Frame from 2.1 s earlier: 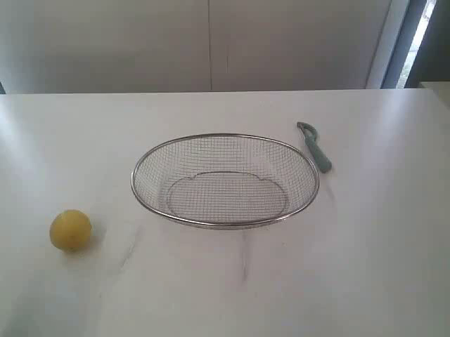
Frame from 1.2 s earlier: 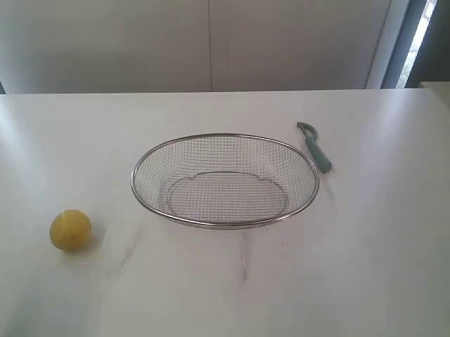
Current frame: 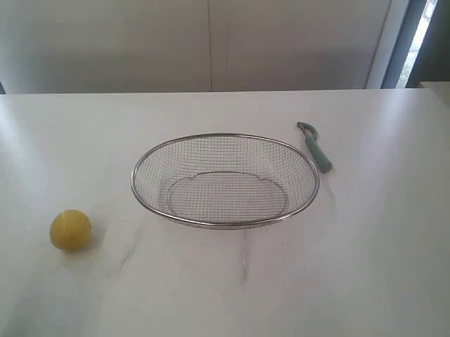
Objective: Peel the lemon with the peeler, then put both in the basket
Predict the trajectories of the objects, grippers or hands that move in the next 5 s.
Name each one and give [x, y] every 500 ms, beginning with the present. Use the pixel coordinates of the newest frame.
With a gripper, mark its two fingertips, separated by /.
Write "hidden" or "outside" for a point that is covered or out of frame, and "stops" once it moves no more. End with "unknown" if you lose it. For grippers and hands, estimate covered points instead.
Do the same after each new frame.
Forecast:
robot's right gripper: outside outside outside outside outside outside [444, 111]/[444, 111] [362, 100]/[362, 100] [312, 138]/[329, 132] [312, 147]/[338, 136] [305, 157]/[331, 148]

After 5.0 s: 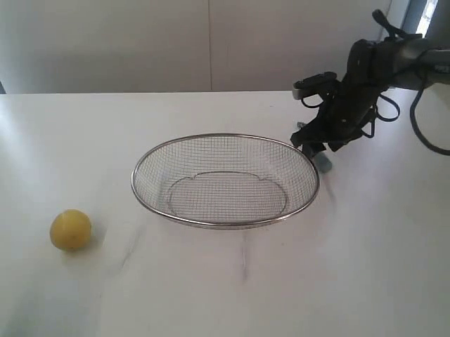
green-handled peeler: [315, 147] [315, 147] [316, 148] [317, 148] [335, 132] [354, 119] [358, 120] [375, 129] [378, 135] stops
robot's right gripper: [305, 157]/[331, 148] [301, 156]/[326, 149] [301, 159]/[324, 153] [315, 162]/[328, 160] [332, 144]/[346, 142] [345, 130]/[360, 127] [346, 128]/[362, 126] [371, 146]/[390, 142] [372, 153]/[391, 149] stops

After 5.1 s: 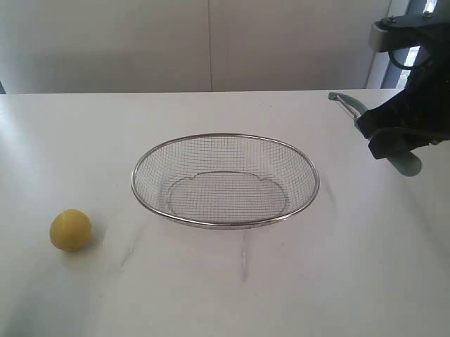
robot's left gripper: outside outside outside outside outside outside outside outside outside [24, 202]/[27, 202] [39, 202]/[55, 200]

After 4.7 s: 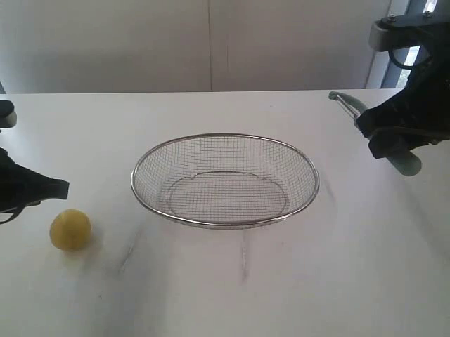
yellow lemon: [70, 230] [70, 230] [70, 230] [70, 230] [70, 230] [73, 229] [70, 219] [60, 194] [51, 168] [60, 157] [98, 167]
robot's left gripper: [35, 199]/[38, 199] [25, 209]/[74, 201] [35, 228]/[87, 211] [39, 238]/[90, 220] [43, 237]/[92, 220] [46, 237]/[91, 221] [56, 239]/[100, 223] [57, 247]/[99, 232] [50, 195]/[92, 179] [33, 164]/[81, 158] [89, 207]/[125, 242]

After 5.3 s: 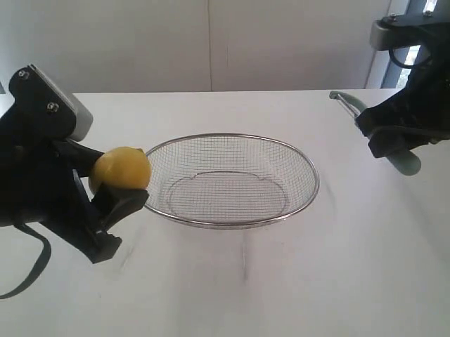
yellow lemon: [120, 173] [123, 164] [124, 156] stops
green-handled peeler: [378, 133] [378, 133] [377, 127] [367, 116] [330, 178] [281, 188] [251, 175] [219, 189] [203, 190] [188, 201] [187, 199]
robot's left gripper: [107, 166]/[145, 199] [111, 152]/[151, 181] [111, 151]/[152, 180] stops
robot's right gripper: [371, 151]/[390, 148] [371, 151]/[390, 148] [371, 149]/[390, 145] [358, 119]/[377, 119] [324, 193]/[340, 194] [277, 196]/[290, 198] [241, 188]/[252, 192] [218, 202]/[229, 206] [196, 205]/[207, 208] [185, 215]/[196, 218] [182, 211]/[192, 215]

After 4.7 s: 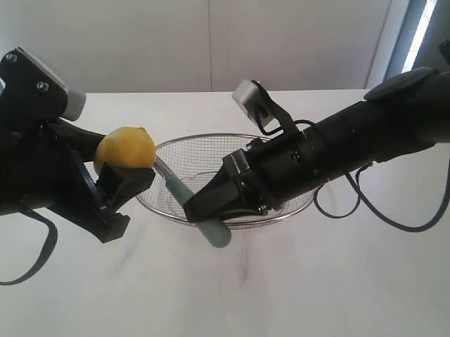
green-handled peeler: [188, 200] [186, 198] [184, 187] [192, 162] [213, 133] [235, 152] [204, 196] [185, 199] [181, 195] [181, 184] [197, 156]
robot's right gripper: [184, 214]/[195, 217] [182, 211]/[192, 214] [180, 204]/[191, 206] [187, 181]/[198, 183] [204, 149]/[214, 150] [237, 172]/[250, 170] [195, 218]/[205, 220] [174, 219]/[185, 221] [179, 211]/[189, 213] [178, 202]/[188, 203] [195, 175]/[205, 177]

